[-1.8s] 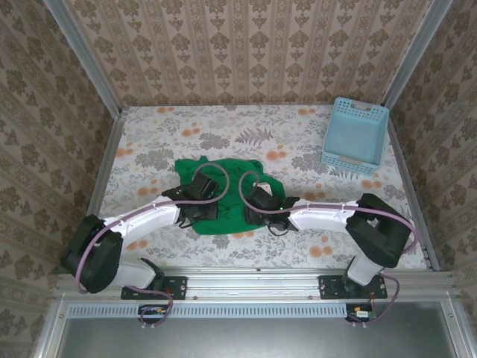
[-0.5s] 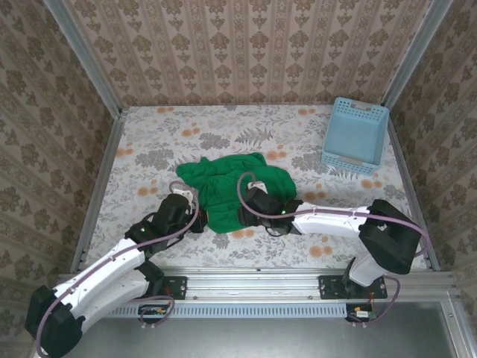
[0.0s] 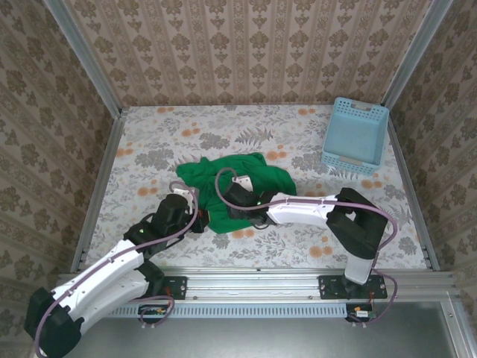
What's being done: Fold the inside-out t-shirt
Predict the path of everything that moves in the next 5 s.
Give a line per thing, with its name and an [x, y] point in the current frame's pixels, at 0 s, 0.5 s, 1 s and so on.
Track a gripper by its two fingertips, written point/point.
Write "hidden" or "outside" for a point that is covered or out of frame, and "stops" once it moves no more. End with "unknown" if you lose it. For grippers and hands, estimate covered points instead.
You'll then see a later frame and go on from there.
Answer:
green t-shirt: [236, 191] [236, 191] [242, 193] [259, 201] [259, 201] [257, 201] [254, 200] [252, 201] stops
robot's left gripper: [207, 214]/[207, 214] [207, 211]/[207, 211] [227, 192]/[227, 192] [205, 188]/[221, 187] [199, 191]/[214, 190] [202, 190]/[204, 190] [179, 176]/[179, 176] [160, 197]/[160, 197] [161, 213]/[174, 206] [199, 208]/[214, 208] [202, 207]/[206, 207]
robot's right gripper: [234, 206]/[248, 203] [252, 205]/[253, 205] [286, 202]/[287, 202] [320, 213]/[328, 217] [293, 214]/[312, 215] [295, 216]/[298, 215] [321, 201]/[322, 201] [335, 211]/[335, 211] [314, 211]/[329, 212] [274, 216]/[292, 213] [273, 204]/[277, 203]

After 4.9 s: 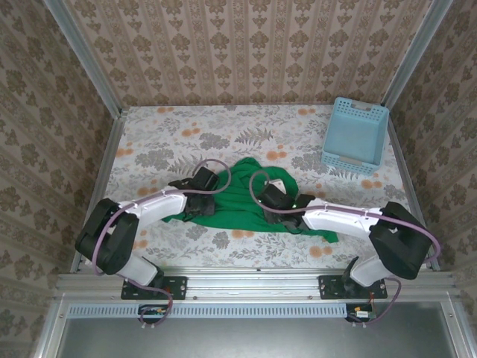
green t-shirt: [250, 203] [250, 203] [250, 203] [250, 203] [249, 202] [247, 200] [243, 196] [243, 198] [244, 200] [241, 199] [235, 196]
robot's left gripper: [200, 208]/[208, 208] [199, 206]/[199, 206] [195, 208]/[195, 208] [193, 207]/[193, 207] [191, 206]/[191, 206] [182, 189]/[183, 189] [185, 177]/[185, 177] [186, 187]/[186, 187] [186, 187]/[186, 187] [186, 185]/[186, 185] [173, 151]/[173, 151]
robot's right gripper: [269, 210]/[279, 207] [284, 189]/[284, 189] [277, 184]/[289, 182] [282, 217]/[294, 214] [284, 218]/[289, 217] [289, 201]/[290, 201] [285, 208]/[289, 208] [279, 218]/[287, 216] [279, 222]/[285, 219] [281, 221]/[284, 220] [285, 194]/[288, 192]

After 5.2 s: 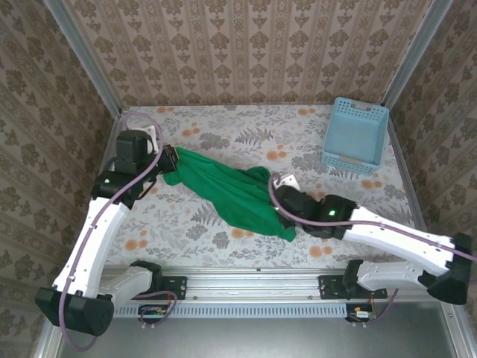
green t-shirt: [232, 195] [234, 198] [234, 198] [215, 179] [183, 167] [150, 158] [164, 160] [223, 190] [236, 194] [238, 193] [243, 195]
robot's left gripper: [173, 153]/[173, 153] [181, 172]/[181, 172] [180, 171]/[180, 171] [150, 112]/[150, 112] [140, 123]/[141, 123] [65, 60]/[65, 60] [185, 60]/[185, 60] [269, 141]/[273, 141] [237, 115]/[258, 114] [144, 183]/[164, 174] [163, 184]/[174, 177]
robot's right gripper: [283, 205]/[287, 203] [271, 231]/[281, 224] [269, 225]/[271, 223] [257, 184]/[257, 184] [245, 191]/[245, 190] [172, 195]/[173, 195] [220, 189]/[221, 189] [286, 217]/[286, 217] [306, 213]/[315, 218] [278, 194]/[295, 195] [272, 200]/[288, 200]

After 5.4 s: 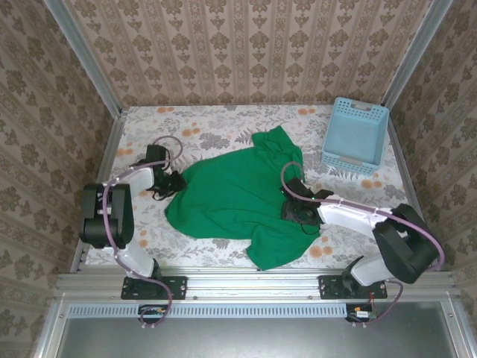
green t-shirt: [248, 198] [248, 198] [248, 198] [245, 200] [241, 202] stops
robot's left gripper: [179, 189]/[183, 187] [163, 183]/[171, 177] [173, 180]/[182, 175] [183, 177]/[183, 177] [169, 156]/[169, 156] [181, 218]/[189, 215] [178, 186]/[192, 182] [180, 179]/[188, 177] [179, 174]/[180, 173] [184, 171]/[190, 168] [189, 167]/[193, 166]
robot's right gripper: [287, 212]/[303, 215] [279, 150]/[294, 152] [278, 143]/[291, 143] [280, 152]/[289, 152] [282, 157]/[287, 157] [283, 158]/[291, 158] [280, 144]/[289, 145] [278, 139]/[290, 140] [281, 141]/[282, 141] [285, 140]/[286, 140] [287, 140]/[287, 140]

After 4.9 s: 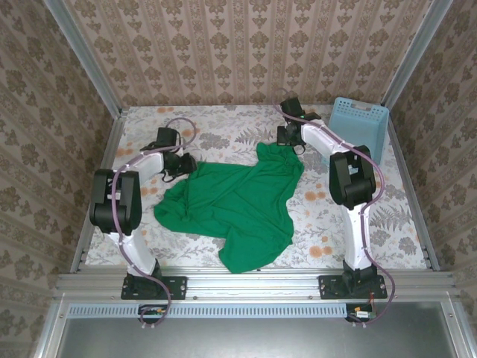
green t-shirt: [238, 204] [238, 202] [236, 195] [236, 188] [236, 180] [239, 177] [243, 176] [247, 175] [244, 178] [243, 168] [240, 177]
robot's left gripper: [190, 169]/[194, 168] [186, 164]/[186, 164] [156, 151]/[156, 151] [144, 149]/[144, 149] [126, 124]/[126, 124] [151, 167]/[151, 167] [120, 125]/[120, 125] [105, 132]/[105, 132] [137, 148]/[137, 148] [135, 145]/[135, 144] [101, 141]/[101, 141]
robot's right gripper: [286, 140]/[287, 140] [289, 136]/[289, 136] [297, 128]/[298, 128] [313, 130]/[314, 130] [325, 107]/[325, 107] [310, 140]/[311, 140] [342, 101]/[343, 101] [390, 90]/[391, 90] [326, 94]/[327, 94] [328, 103]/[329, 103] [380, 96]/[381, 96]

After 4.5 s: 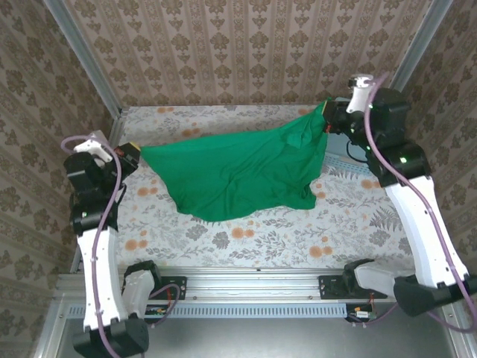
green t-shirt: [243, 168] [240, 177] [239, 188] [239, 195] [239, 192] [239, 192] [238, 192] [233, 189] [230, 189] [230, 188] [232, 183]
robot's left gripper: [135, 145]/[135, 144] [101, 141]/[101, 141] [126, 128]/[126, 128] [162, 146]/[163, 146] [154, 139]/[164, 129] [161, 159]/[172, 151] [179, 163]/[189, 156] [166, 165]/[174, 158] [164, 169]/[173, 160] [168, 180]/[181, 172] [176, 187]/[187, 180]
robot's right gripper: [328, 103]/[328, 103] [379, 96]/[380, 96] [330, 75]/[331, 75] [280, 105]/[281, 105] [280, 100]/[294, 102] [284, 122]/[296, 123] [284, 136]/[294, 136] [301, 133]/[301, 133] [293, 137]/[303, 137] [281, 177]/[293, 177] [286, 183]/[297, 186]

